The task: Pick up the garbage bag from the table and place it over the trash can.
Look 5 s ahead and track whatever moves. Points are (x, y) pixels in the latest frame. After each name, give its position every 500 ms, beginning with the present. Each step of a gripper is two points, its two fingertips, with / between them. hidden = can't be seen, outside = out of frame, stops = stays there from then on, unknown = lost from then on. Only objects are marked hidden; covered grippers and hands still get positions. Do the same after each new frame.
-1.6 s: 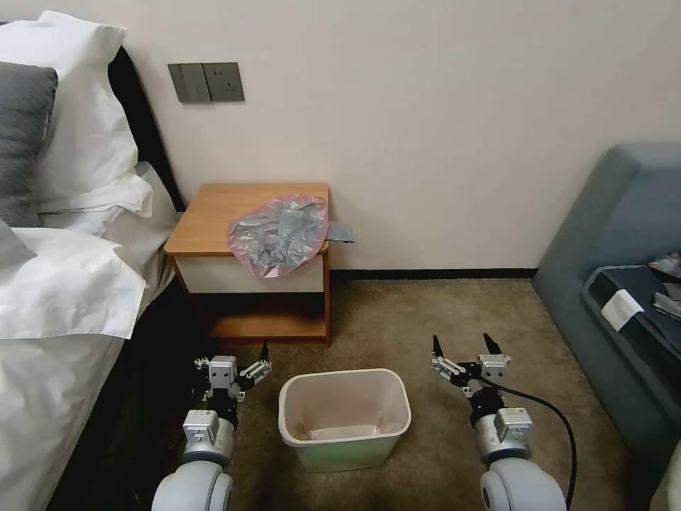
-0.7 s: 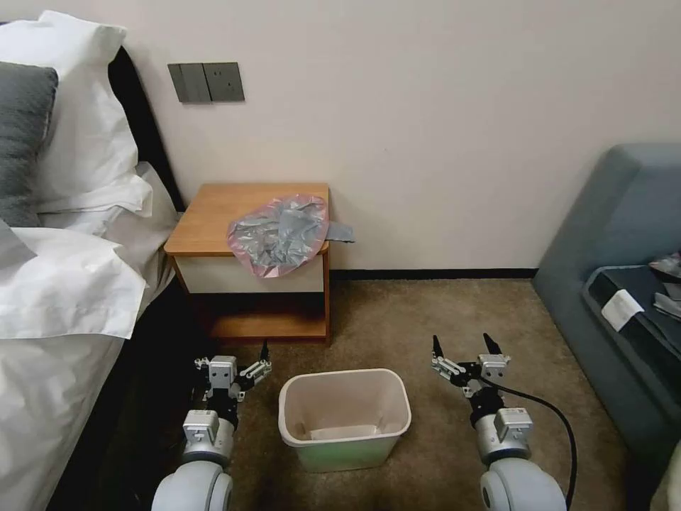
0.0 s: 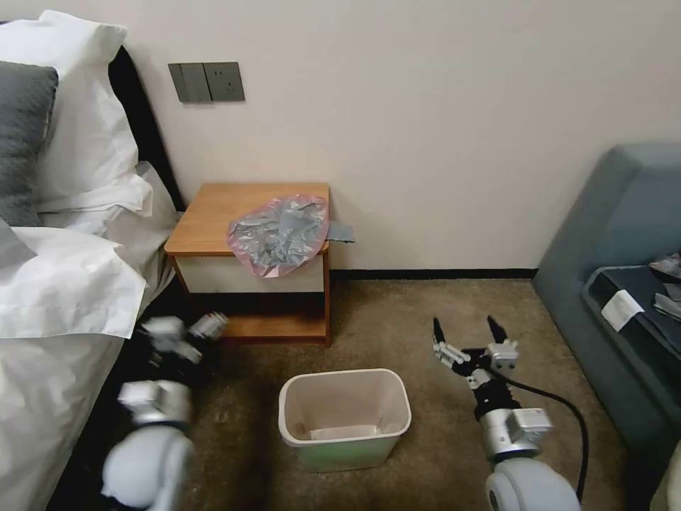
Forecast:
gray and pink garbage bag: (282, 234) (282, 234) (282, 234) (282, 234) (282, 234) (282, 234) (282, 234) (280, 234) (282, 235) (280, 261) (282, 333)
robot's left gripper: (171, 297)/(224, 293) (161, 291)/(214, 286) (172, 294)/(224, 291) (167, 308)/(219, 305) (161, 325)/(215, 320) (151, 333)/(206, 326) (149, 335)/(205, 327) (145, 332)/(202, 324) (147, 332)/(203, 324) (152, 331)/(207, 323) (157, 323)/(211, 314)
robot's right gripper: (486, 320)/(435, 322) (483, 307)/(430, 308) (433, 295)/(392, 293) (381, 274)/(357, 255) (353, 259)/(335, 234) (339, 248)/(323, 222) (344, 238)/(332, 214) (340, 230)/(336, 221) (340, 226)/(340, 226) (342, 228)/(342, 227) (337, 291)/(337, 291)

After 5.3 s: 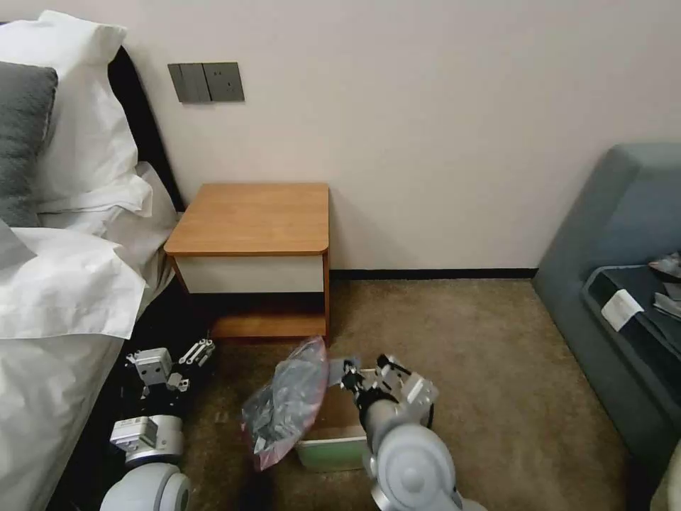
gray and pink garbage bag: (289, 402) (289, 416) (288, 414) (287, 413) (288, 413) (295, 417) (299, 418) (302, 418) (307, 418) (308, 416) (305, 406)
robot's left gripper: (151, 323)/(206, 314) (151, 323)/(206, 314) (162, 322)/(216, 315) (204, 333)/(253, 328) (233, 358)/(283, 365) (250, 397)/(298, 409) (264, 402)/(311, 405) (253, 408)/(298, 399) (267, 413)/(308, 403) (274, 410)/(305, 403) (284, 411)/(289, 410)
robot's right gripper: (343, 359)/(343, 359) (353, 377)/(353, 377) (370, 392)/(352, 383) (417, 384)/(377, 363) (452, 361)/(413, 334) (456, 357)/(417, 329) (460, 352)/(420, 324) stops

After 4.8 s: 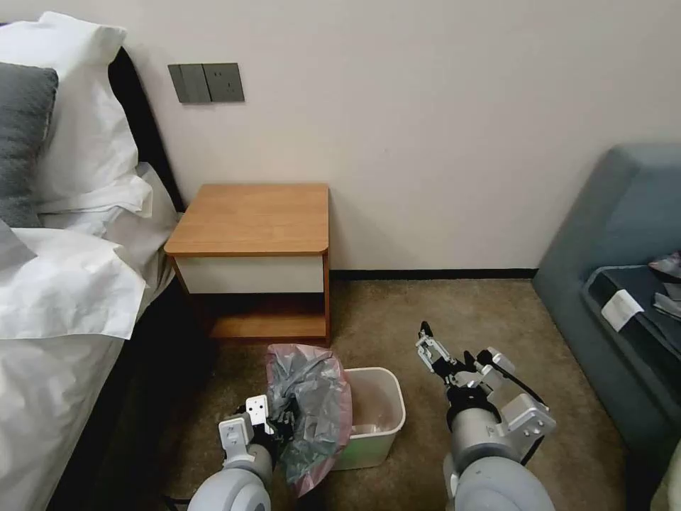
gray and pink garbage bag: (306, 414) (302, 394) (297, 374) (291, 361) (293, 365) (291, 365) (290, 363) (289, 363) (295, 358) (304, 351) (317, 347)
pale green trash can: (340, 417) (336, 400) (331, 383) (330, 368) (332, 374) (332, 373) (331, 371) (328, 370) stops
robot's left gripper: (280, 412)/(295, 408) (280, 397)/(282, 397) (272, 354)/(275, 354) (267, 340)/(269, 340) (268, 343)/(270, 343) (267, 343)/(269, 344) (266, 342)/(269, 342) (265, 342)/(267, 342) stops
robot's right gripper: (464, 352)/(423, 324) (451, 349)/(410, 323) (353, 367)/(314, 356) (334, 382)/(293, 386) (338, 355)/(298, 359) (321, 356)/(285, 362) (309, 355)/(290, 359) (302, 354)/(302, 354) (320, 334)/(320, 334) (353, 321)/(353, 321) (384, 318)/(384, 318)

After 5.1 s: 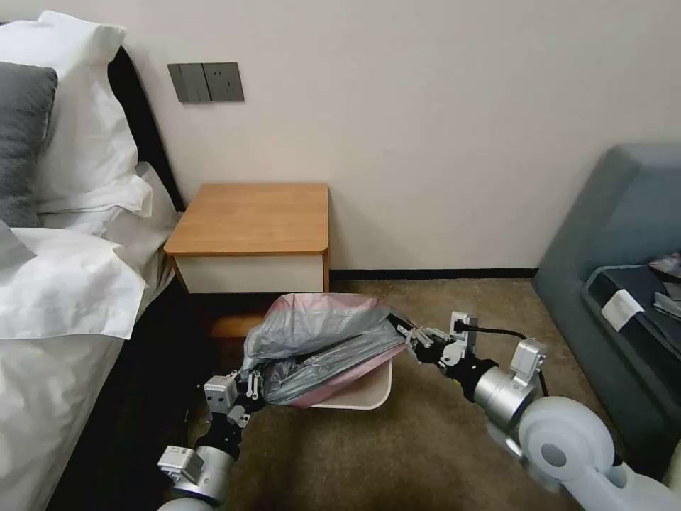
gray and pink garbage bag: (319, 347) (322, 349) (319, 340) (313, 333) (312, 329) (316, 329) (316, 329) (317, 330) (316, 329) (314, 326) (312, 323)
pale green trash can: (325, 369) (327, 369) (325, 354) (318, 346) (317, 341) (321, 341) (320, 340) (322, 342) (322, 342) (316, 337) (310, 330)
robot's left gripper: (260, 342)/(262, 343) (262, 342)/(265, 342) (258, 335)/(260, 335) (252, 333)/(253, 332) (254, 332)/(256, 331) (257, 330)/(259, 330) (255, 326)/(257, 326) (255, 327)/(257, 326) (256, 329)/(257, 329) (255, 330)/(257, 330) (248, 327)/(250, 326)
robot's right gripper: (390, 318)/(390, 318) (419, 321)/(400, 324) (425, 327)/(391, 329) (415, 320)/(378, 322) (378, 354)/(347, 340) (362, 357)/(329, 342) (367, 364)/(333, 348) (361, 354)/(328, 340) (347, 346)/(328, 339) (338, 340)/(338, 340) (337, 349)/(337, 349)

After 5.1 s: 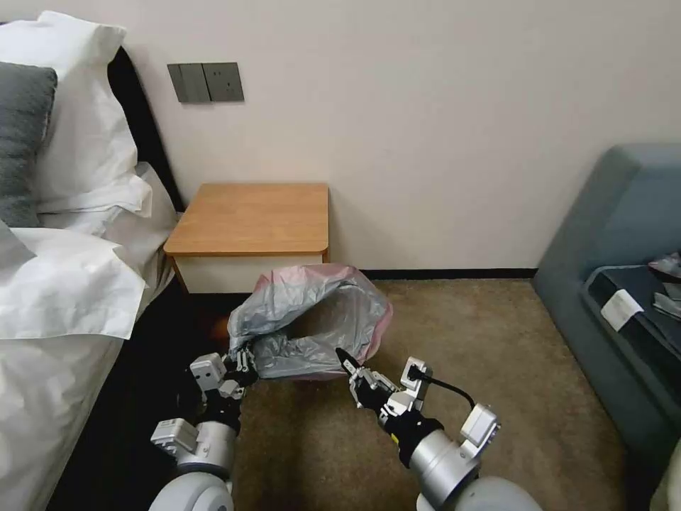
gray and pink garbage bag: (312, 323) (305, 328) (299, 333) (294, 338) (296, 340) (299, 342) (300, 343) stops
pale green trash can: (309, 329) (303, 327) (297, 325) (293, 324) (295, 327) (297, 329) (298, 331) stops
robot's left gripper: (247, 326)/(249, 325) (234, 320)/(236, 320) (232, 320)/(233, 319) (230, 322)/(231, 321) (231, 323)/(233, 323) (234, 325)/(236, 324) (237, 326)/(238, 325) (237, 328)/(239, 327) stops
robot's right gripper: (338, 351)/(338, 351) (352, 355)/(352, 355) (363, 358)/(363, 358) (379, 371)/(367, 373) (397, 331)/(354, 350) (393, 315)/(350, 334) (377, 319)/(353, 330) (365, 323)/(364, 323) (368, 320)/(364, 321) (379, 312)/(351, 327) (374, 312)/(355, 322)

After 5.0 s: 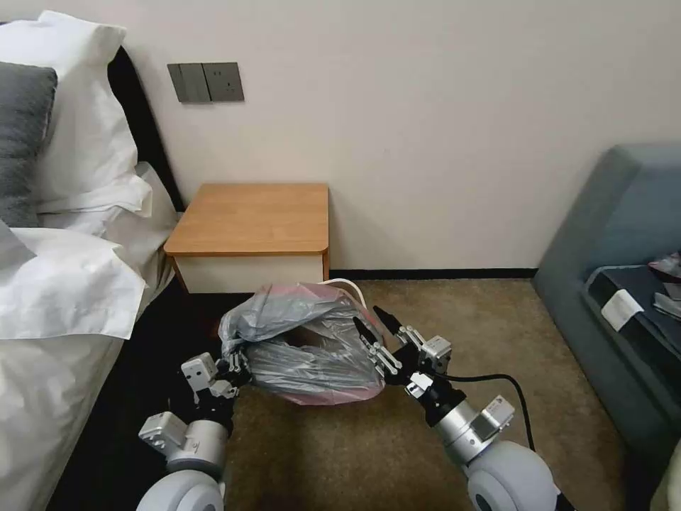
gray and pink garbage bag: (304, 343) (306, 345) (313, 336) (319, 335) (325, 333) (330, 332) (324, 332) (314, 334) (310, 342) (314, 349) (319, 352)
pale green trash can: (302, 332) (304, 333) (311, 336) (321, 338) (328, 337) (334, 333) (327, 335) (316, 335) (313, 345) (317, 356) (322, 361)
robot's left gripper: (241, 330)/(243, 330) (243, 331)/(244, 331) (247, 331)/(249, 331) (250, 324)/(252, 324) (264, 324)/(265, 323) (272, 323)/(273, 323) (269, 322)/(270, 321) (257, 324)/(258, 324) (255, 330)/(256, 330) (263, 331)/(265, 331) (267, 333)/(268, 333)
robot's right gripper: (374, 312)/(355, 322) (366, 316)/(366, 316) (378, 297)/(378, 297) (390, 295)/(390, 296) (397, 298)/(397, 298) (402, 294)/(402, 294) (415, 300)/(405, 304) (438, 296)/(403, 311) (415, 265)/(366, 299) (347, 315)/(334, 339) (341, 340)/(341, 340)

